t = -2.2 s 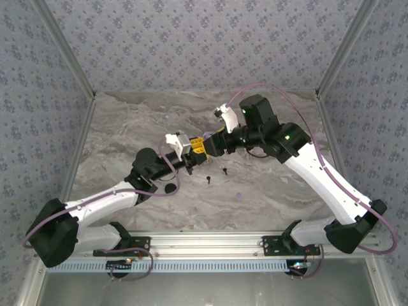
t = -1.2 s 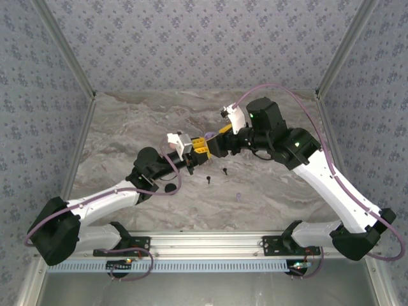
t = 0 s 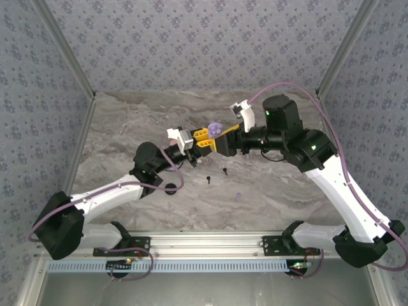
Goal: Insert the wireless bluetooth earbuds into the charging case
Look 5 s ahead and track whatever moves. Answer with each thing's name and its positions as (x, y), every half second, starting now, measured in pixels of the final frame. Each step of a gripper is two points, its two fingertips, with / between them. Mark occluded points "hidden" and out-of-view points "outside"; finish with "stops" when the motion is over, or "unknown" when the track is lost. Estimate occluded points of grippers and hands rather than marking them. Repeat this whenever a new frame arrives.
robot's right gripper: (212, 142)/(223, 136) (211, 142)/(222, 135) (212, 140)/(223, 134) (209, 138)/(220, 132) (208, 137)/(218, 131) (207, 138)/(218, 130) (206, 140)/(217, 129) (205, 143)/(215, 128) (208, 137)/(221, 121) (242, 135)/(258, 131) (238, 189)/(250, 189)

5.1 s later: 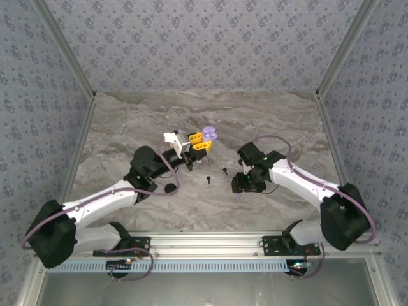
purple earbud: (238, 196) (238, 196) hidden hidden (225, 130) (215, 131) (214, 131) (213, 131) stops
robot's right gripper: (236, 190)/(248, 190) (234, 193)/(242, 193) (236, 195)/(241, 195) (234, 157)/(238, 157) (224, 125)/(227, 123) (217, 127)/(220, 125) (215, 129)/(218, 126) (213, 132)/(216, 130) (212, 134)/(218, 130) (220, 130)/(233, 123) (207, 139)/(219, 130)

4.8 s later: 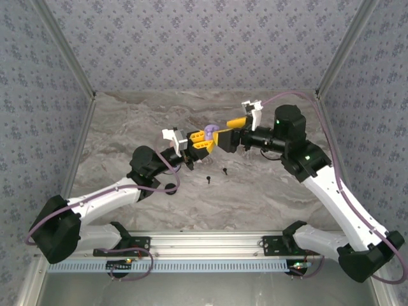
purple charging case: (212, 132) (213, 135) (214, 136) (201, 137) (184, 139) hidden (196, 145) stops
robot's left gripper: (211, 136)/(213, 140) (212, 136)/(214, 140) (213, 137)/(215, 141) (200, 133)/(203, 135) (188, 144)/(191, 144) (195, 145)/(198, 144) (189, 145)/(198, 142) (163, 127)/(177, 124) (132, 142)/(147, 133) (119, 147)/(134, 135) (119, 149)/(135, 137)
robot's right gripper: (214, 134)/(227, 125) (204, 143)/(214, 131) (212, 145)/(225, 131) (240, 142)/(262, 137) (240, 145)/(261, 144) (240, 146)/(261, 145) (241, 147)/(262, 147) (208, 178)/(225, 166) (167, 184)/(182, 169) (166, 190)/(180, 178) (169, 191)/(182, 180)

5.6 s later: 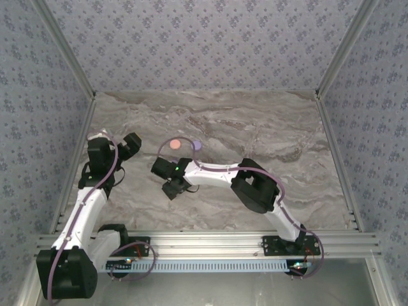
robot's left gripper: (119, 149)/(135, 137) (123, 149)/(139, 138) (156, 136)/(167, 134) (190, 140)/(196, 147) (203, 149)/(206, 154) (207, 150)/(208, 151) (204, 147)/(206, 150) (204, 144)/(206, 149) stops
robot's right gripper: (173, 192)/(184, 183) (180, 188)/(188, 181) (200, 157)/(207, 148) (205, 154)/(210, 142) (204, 154)/(209, 142) (205, 156)/(211, 140) (221, 156)/(238, 132) (214, 153)/(228, 131) (209, 144)/(223, 122) (210, 133)/(225, 113) (213, 137)/(227, 116)

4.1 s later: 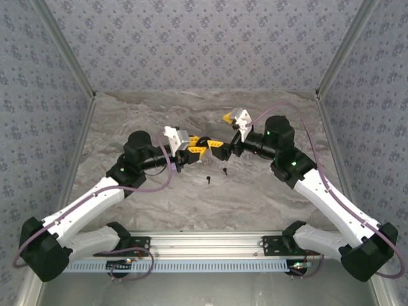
black charging case: (203, 143) (203, 144) (203, 144) (203, 144) (203, 142) (201, 142) (191, 143) (187, 142) stops
robot's left gripper: (204, 143)/(206, 148) (204, 144)/(206, 148) (204, 144)/(206, 148) (204, 144)/(206, 149) (204, 144)/(206, 149) (204, 144)/(206, 149) (190, 145)/(193, 149) (187, 145)/(190, 149) stops
robot's right gripper: (209, 141)/(224, 119) (210, 134)/(225, 113) (214, 143)/(226, 120) (208, 145)/(219, 124) (206, 137)/(218, 116) (210, 136)/(223, 115) (222, 148)/(239, 142) (204, 172)/(213, 170) (205, 178)/(211, 175) (207, 178)/(210, 177) (210, 164)/(213, 163)

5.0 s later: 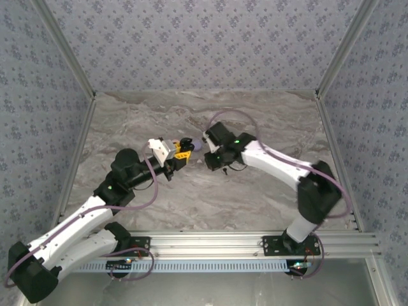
black charging case: (186, 145) (189, 145) (193, 144) (194, 143) (194, 144) (194, 144) (194, 144) (194, 144) (194, 140) (194, 135) (196, 133)
robot's left gripper: (187, 148)/(190, 152) (193, 148)/(196, 151) (196, 147)/(198, 151) (196, 147)/(198, 151) (196, 147)/(198, 151) (196, 147)/(198, 151) (196, 148)/(198, 152) (196, 148)/(198, 151) (196, 146)/(198, 150) (195, 139)/(198, 143) (198, 136)/(201, 140)
robot's right gripper: (210, 163)/(213, 162) (210, 132)/(213, 130) (194, 139)/(197, 136) (193, 140)/(196, 137) (193, 141)/(196, 138) (193, 142)/(196, 139) (192, 144)/(196, 139) (191, 143)/(195, 138) (197, 133)/(207, 126) (208, 140)/(218, 135) (202, 137)/(211, 132)

